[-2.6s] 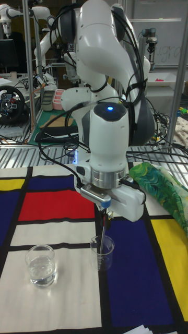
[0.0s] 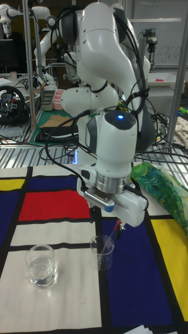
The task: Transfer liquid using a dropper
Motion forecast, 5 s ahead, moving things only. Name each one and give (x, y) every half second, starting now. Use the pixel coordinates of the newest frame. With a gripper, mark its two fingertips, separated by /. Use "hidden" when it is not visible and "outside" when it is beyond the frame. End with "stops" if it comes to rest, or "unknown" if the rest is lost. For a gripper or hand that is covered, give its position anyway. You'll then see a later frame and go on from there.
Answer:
glass dropper with red bulb: (109, 240) (109, 240) (109, 240) (109, 240) (109, 240) (109, 240) (109, 240) (108, 239) (107, 238) (107, 236) (107, 234)
robot gripper: (92, 222)/(117, 240) (95, 216)/(120, 234) (100, 209)/(123, 228) (101, 210)/(124, 230) (102, 212)/(126, 232) (103, 213)/(126, 232) (104, 214)/(125, 231) (107, 216)/(122, 229) (113, 220)/(117, 224) (113, 219)/(117, 222) (113, 217)/(117, 220)

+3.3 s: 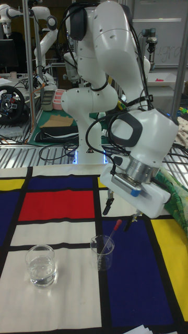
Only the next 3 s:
glass dropper with red bulb: (109, 240) (107, 239) (107, 237) (107, 235) (108, 232) (109, 228) (109, 229)
robot gripper: (105, 214)/(125, 231) (111, 220)/(118, 226) (113, 219)/(117, 223) (113, 218)/(117, 221) (113, 216)/(117, 219) (114, 211)/(117, 214) (112, 212)/(116, 215)

